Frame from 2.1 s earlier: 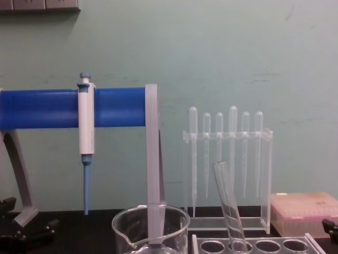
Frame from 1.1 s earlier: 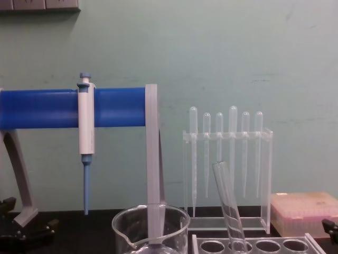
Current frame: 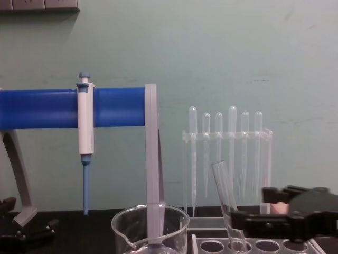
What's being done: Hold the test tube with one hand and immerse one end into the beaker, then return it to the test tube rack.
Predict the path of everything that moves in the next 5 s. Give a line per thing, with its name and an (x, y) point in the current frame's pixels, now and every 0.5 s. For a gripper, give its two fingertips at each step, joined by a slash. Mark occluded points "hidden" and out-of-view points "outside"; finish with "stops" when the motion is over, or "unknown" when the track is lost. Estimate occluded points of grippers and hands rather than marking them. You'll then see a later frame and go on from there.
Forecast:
glass test tube: (233, 220) (233, 220) (236, 219) (240, 198) (243, 167) (245, 161) stops
robot's right gripper: (240, 221)/(269, 196) (203, 221)/(231, 196) (208, 213)/(224, 199) (221, 183)/(229, 177) (226, 129)/(235, 125) stops

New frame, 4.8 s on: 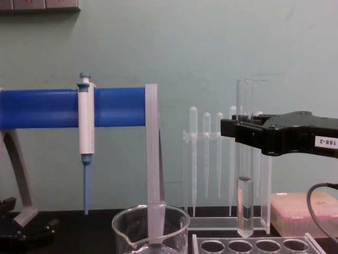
glass test tube: (245, 158) (245, 158) (245, 158) (240, 150) (198, 135) (160, 156) (151, 192) (152, 205) stops
robot's right gripper: (226, 129)/(235, 125) (226, 129)/(235, 125) (226, 129)/(235, 125) (227, 129)/(235, 125) (180, 89)/(189, 86) (142, 123)/(151, 120) (132, 172)/(142, 167) (135, 182)/(144, 177) stops

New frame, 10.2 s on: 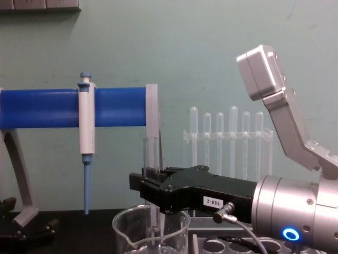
glass test tube: (153, 205) (153, 205) (153, 205) (153, 205) (153, 205) (153, 205) (153, 205) (153, 205) (152, 195) (148, 168) (185, 129)
robot's right gripper: (135, 181)/(144, 176) (135, 181)/(144, 176) (135, 181)/(144, 176) (135, 181)/(144, 176) (135, 181)/(144, 176) (135, 181)/(144, 176) (135, 181)/(144, 176) (135, 181)/(144, 176) (135, 181)/(144, 176) (130, 150)/(139, 145) (148, 67)/(158, 64)

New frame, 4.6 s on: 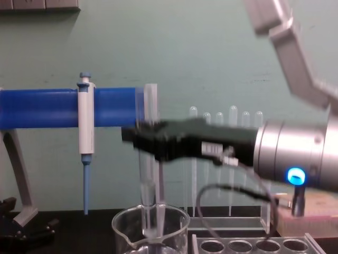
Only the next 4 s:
glass test tube: (147, 162) (195, 120) (231, 131) (248, 169) (248, 192) (247, 210) (245, 223) (245, 229) (246, 235)
robot's right gripper: (128, 134)/(137, 129) (164, 61)/(174, 58) (221, 104)/(230, 100) (231, 141)/(240, 137) (229, 163)/(237, 158) (228, 186)/(236, 179) (226, 203)/(234, 196) (236, 227)/(258, 207) (330, 235)/outside

